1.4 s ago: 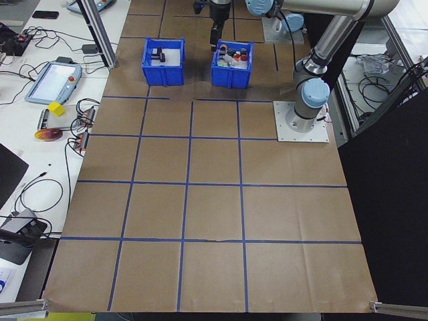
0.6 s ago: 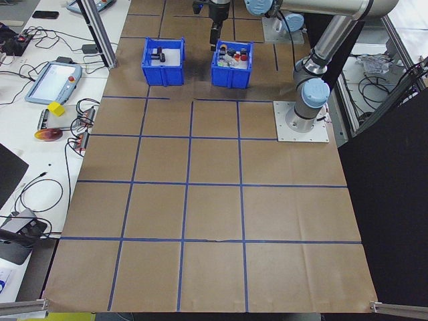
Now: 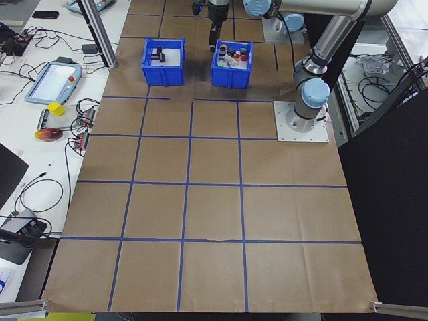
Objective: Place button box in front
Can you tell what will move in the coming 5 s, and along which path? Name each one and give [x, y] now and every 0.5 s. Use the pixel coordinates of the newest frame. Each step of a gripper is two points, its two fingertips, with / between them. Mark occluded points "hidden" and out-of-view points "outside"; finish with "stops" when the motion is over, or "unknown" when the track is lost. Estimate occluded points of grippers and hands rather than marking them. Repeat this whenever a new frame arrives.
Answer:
blue bin with colored buttons: [232, 64] [232, 64] [232, 64] [232, 64] [232, 64] [232, 64] [232, 64] [232, 64] [232, 64] [229, 64] [217, 62]
blue bin with dark cylinders: [163, 62] [163, 62] [163, 62] [163, 62] [163, 62] [163, 62] [163, 62] [163, 62] [158, 53] [153, 35] [154, 16]
left gripper: outside outside outside [169, 9]/[186, 14] [170, 24]/[188, 27] [172, 40]/[189, 43] [173, 56]/[191, 57] [178, 59]/[187, 59] [175, 48]/[181, 49] [171, 28]/[175, 29] [167, 11]/[171, 11]
right gripper: [212, 52]/[216, 43] [214, 49]/[222, 46] [215, 46]/[227, 49] [217, 43]/[233, 52] [224, 47]/[242, 53] [232, 51]/[251, 54] [240, 55]/[259, 56] [243, 58]/[258, 58] [246, 59]/[254, 59] [245, 59]/[250, 59] [234, 56]/[238, 57]

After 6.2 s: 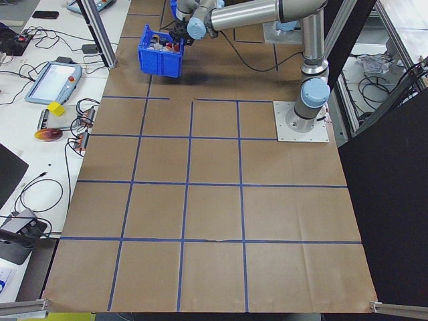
blue bin with dark cylinders: [187, 5] [193, 8] [199, 11] [202, 11] [205, 14] [210, 19] [214, 24] [218, 30] [220, 37] [221, 45] [222, 50]
left gripper: outside outside outside outside outside outside outside [233, 20]/[237, 21] [235, 28]/[239, 29] [237, 36]/[241, 37] [237, 42]/[243, 43]
right gripper: [180, 49]/[184, 50] [179, 51]/[183, 51] [179, 51]/[183, 52] [177, 48]/[188, 52] [178, 46]/[192, 52] [186, 47]/[196, 55] [193, 48]/[199, 58] [200, 49]/[202, 60] [202, 49]/[204, 60] [205, 49]/[206, 60] [207, 48]/[207, 58]

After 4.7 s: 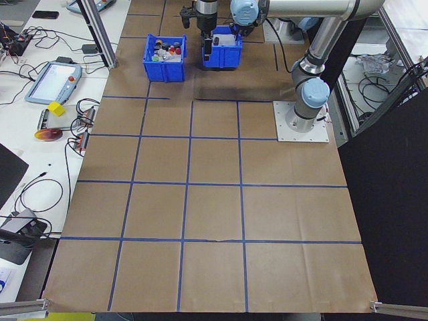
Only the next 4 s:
right gripper: [206, 49]/[207, 60] [208, 47]/[208, 57] [210, 45]/[209, 55] [211, 45]/[210, 55] [212, 44]/[210, 54] [213, 44]/[212, 54] [215, 44]/[214, 54] stops

